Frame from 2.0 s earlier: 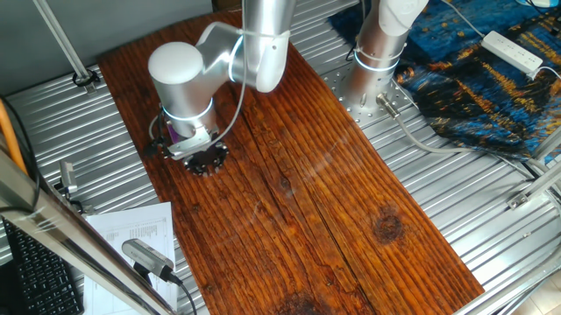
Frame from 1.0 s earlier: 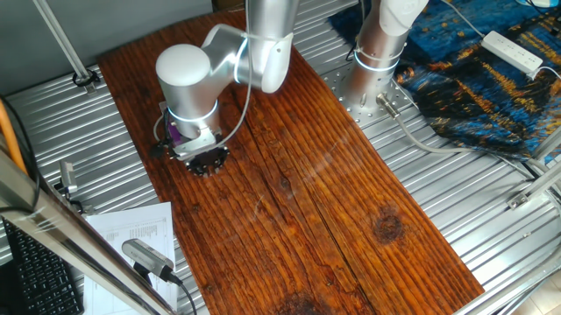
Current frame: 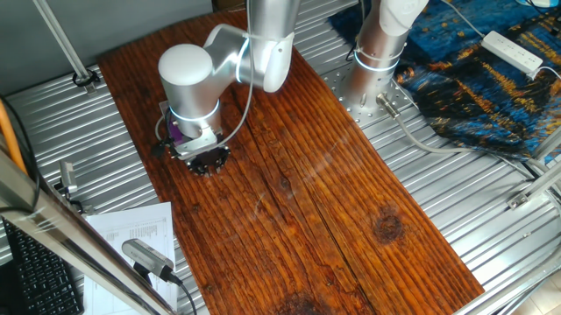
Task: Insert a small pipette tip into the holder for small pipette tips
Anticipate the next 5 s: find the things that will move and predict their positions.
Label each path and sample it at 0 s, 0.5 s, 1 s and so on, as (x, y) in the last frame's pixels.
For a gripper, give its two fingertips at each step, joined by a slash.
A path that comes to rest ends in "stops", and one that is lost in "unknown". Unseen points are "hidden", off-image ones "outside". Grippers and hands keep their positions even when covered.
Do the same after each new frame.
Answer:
small clear pipette tip: (213, 175) (213, 175) (213, 175) (213, 175) (213, 175) (213, 175) (213, 174) (209, 168) (200, 154) (197, 142) (195, 135)
gripper: (215, 173)/(208, 176) (215, 173)/(209, 176) (215, 174)/(209, 176) (216, 174)/(209, 177) (216, 174)/(209, 177) (214, 175)/(211, 176) (212, 174)/(211, 174) (205, 162)/(204, 163) (197, 148)/(196, 148) (194, 137)/(193, 138) (194, 133)/(194, 133)

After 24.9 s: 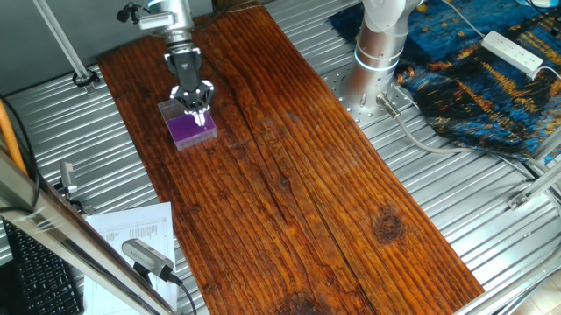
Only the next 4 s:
gripper: (202, 127)/(202, 127) (197, 128)/(197, 128) (196, 129)/(196, 129) (195, 130)/(195, 130) (199, 128)/(199, 128) (205, 122)/(205, 122) (208, 113)/(208, 113) (211, 108)/(211, 108) (212, 107)/(212, 107)

